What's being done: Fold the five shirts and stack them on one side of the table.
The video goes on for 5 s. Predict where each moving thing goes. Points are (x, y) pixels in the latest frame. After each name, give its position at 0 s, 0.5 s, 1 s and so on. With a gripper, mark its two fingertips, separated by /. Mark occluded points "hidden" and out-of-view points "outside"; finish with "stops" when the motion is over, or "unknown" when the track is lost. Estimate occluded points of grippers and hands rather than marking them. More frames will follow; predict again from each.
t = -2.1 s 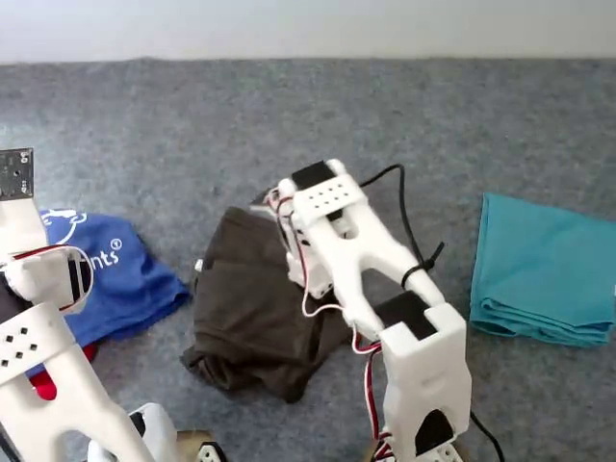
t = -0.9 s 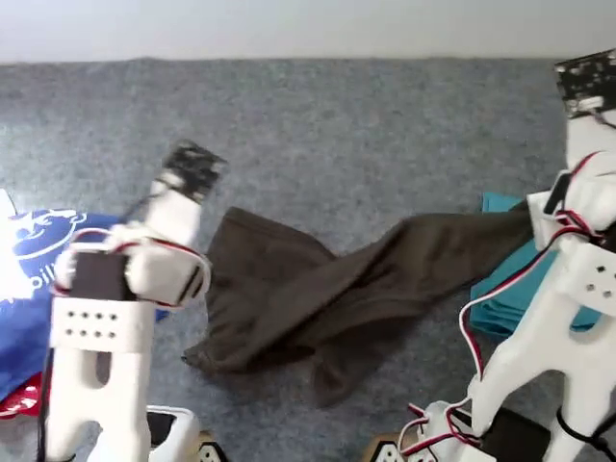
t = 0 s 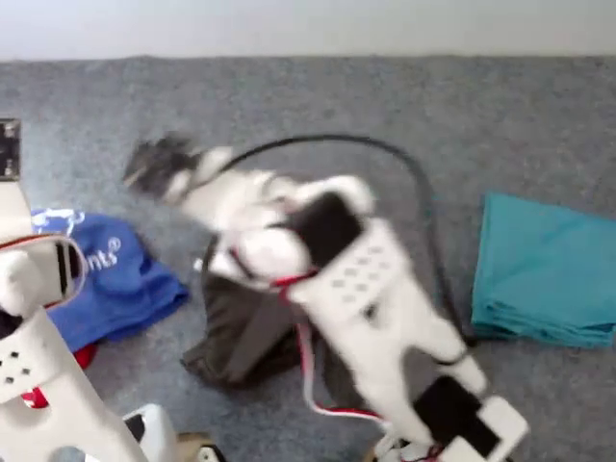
dark brown T-shirt: (281, 300) (283, 302) (291, 301) (291, 302) (291, 303) (291, 303) (291, 303) (291, 303) (286, 300) (255, 292) (243, 293)
left gripper: (75, 271)/(64, 275) (119, 262)/(106, 264) (231, 283)/(218, 279) (232, 300)/(218, 293) (233, 318)/(218, 306) (245, 324)/(225, 305) (251, 325)/(235, 312) (252, 316)/(244, 310) (221, 271)/(214, 266) (123, 237)/(115, 237) (98, 241)/(90, 243)
right gripper: (258, 258)/(265, 250) (269, 252)/(276, 244) (366, 281)/(383, 266) (389, 303)/(407, 288) (412, 325)/(431, 310) (412, 325)/(431, 310) (412, 325)/(431, 310) (410, 329)/(429, 314) (410, 329)/(429, 314) (373, 354)/(391, 337) (306, 358)/(323, 339)

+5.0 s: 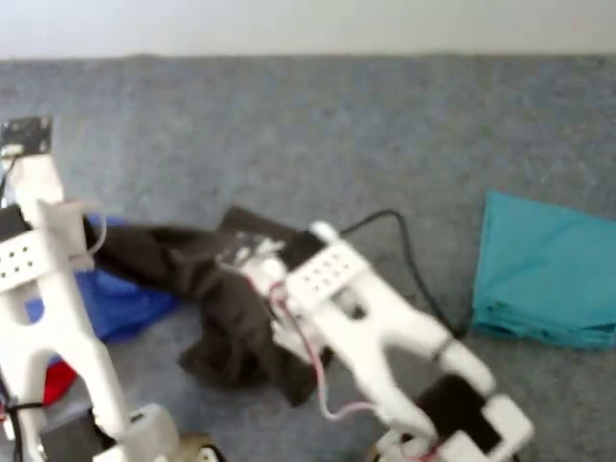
dark brown T-shirt: (243, 293) (240, 294) (237, 293) (237, 293) (236, 293) (234, 290) (236, 262) (243, 186) (240, 172) (238, 214) (243, 253)
left gripper: (98, 241)/(90, 243) (84, 248)/(77, 249) (79, 250)/(71, 252) (79, 250)/(71, 252) (79, 250)/(71, 252) (90, 231)/(83, 232) (106, 164)/(97, 163) (52, 64)/(42, 65) outside outside outside
right gripper: (306, 358)/(323, 339) (296, 353)/(314, 333) (269, 375)/(287, 356) (255, 396)/(270, 375) (263, 390)/(273, 375) (290, 341)/(296, 333) (357, 235)/(364, 228) (425, 136)/(433, 129) (511, 104)/(523, 99) (570, 151)/(584, 149) (573, 210)/(588, 208)

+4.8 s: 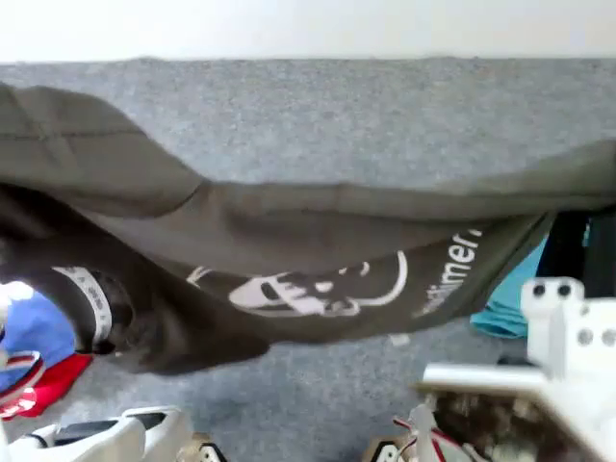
dark brown T-shirt: (241, 241) (245, 271) (255, 269) (257, 237) (260, 204) (264, 234) (269, 258) (271, 264) (273, 267) stops
left gripper: outside outside (130, 101)/(122, 96) (150, 82)/(142, 78) (169, 64)/(162, 60) (169, 121)/(161, 117) (166, 192)/(159, 187) (167, 253)/(154, 243) (168, 311)/(148, 296) (141, 329)/(119, 318) (138, 288)/(116, 284)
right gripper: (581, 197)/(597, 197) (560, 229)/(574, 225) (423, 219)/(430, 214) (408, 156)/(414, 150) (393, 92)/(398, 87) (392, 136)/(398, 130) (406, 193)/(413, 187) (416, 219)/(427, 212) (424, 239)/(440, 228) (400, 243)/(420, 232) (381, 224)/(403, 215)

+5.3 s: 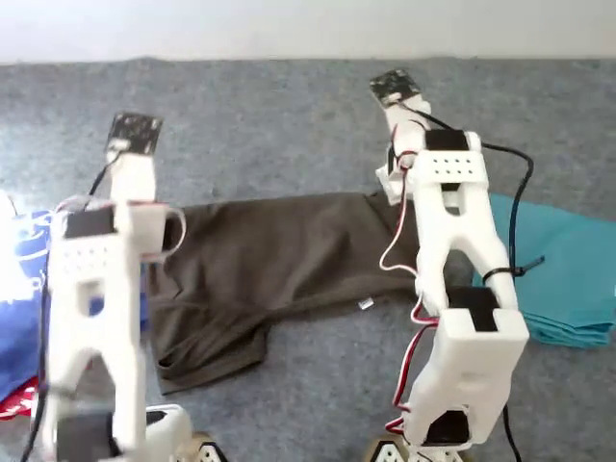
left gripper: (175, 236)/(152, 233) (196, 229)/(177, 231) (173, 237)/(160, 237) (191, 210)/(173, 210) (194, 293)/(179, 293) (179, 331)/(164, 327) (177, 308)/(162, 306) (177, 302)/(162, 300) (174, 290)/(159, 288) (152, 275)/(137, 275) (104, 318)/(90, 321)
right gripper: (393, 200)/(416, 194) (395, 212)/(414, 208) (422, 200)/(439, 200) (385, 185)/(404, 179) (387, 244)/(404, 239) (420, 281)/(435, 277) (408, 269)/(423, 264) (409, 260)/(425, 254) (404, 250)/(420, 244) (379, 243)/(396, 235) (372, 244)/(389, 236)

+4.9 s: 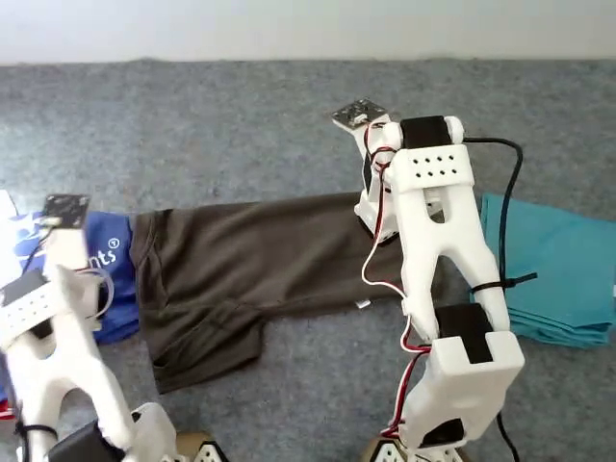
blue printed T-shirt: (69, 287) (56, 296) (43, 306) stops
red T-shirt: (38, 377) (25, 390) (12, 402) stops
right gripper: (376, 243)/(394, 235) (352, 249)/(370, 239) (328, 255)/(346, 244) (255, 298)/(271, 283) (196, 338)/(214, 319) (174, 359)/(201, 336) (170, 354)/(197, 332) (192, 311)/(209, 297) (214, 268)/(220, 261) (220, 272)/(230, 263) (227, 276)/(239, 265)

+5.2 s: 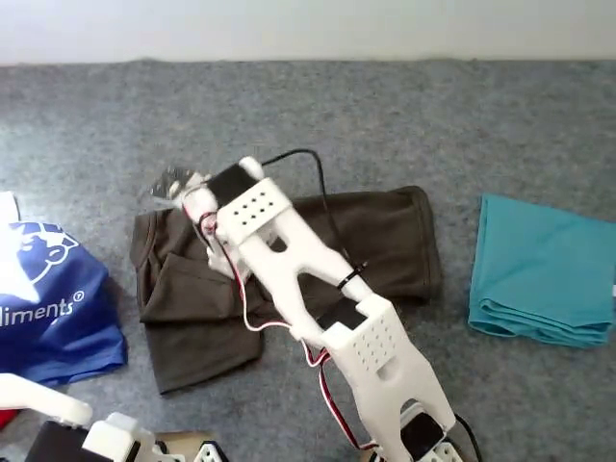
right gripper: (229, 277)/(243, 266) (230, 282)/(244, 270) (231, 287)/(244, 273) (235, 285)/(246, 273) (239, 283)/(248, 273) (191, 281)/(204, 267) (166, 316)/(179, 300) (156, 306)/(171, 289) (163, 369)/(177, 349) (175, 398)/(189, 378) (175, 389)/(189, 373)

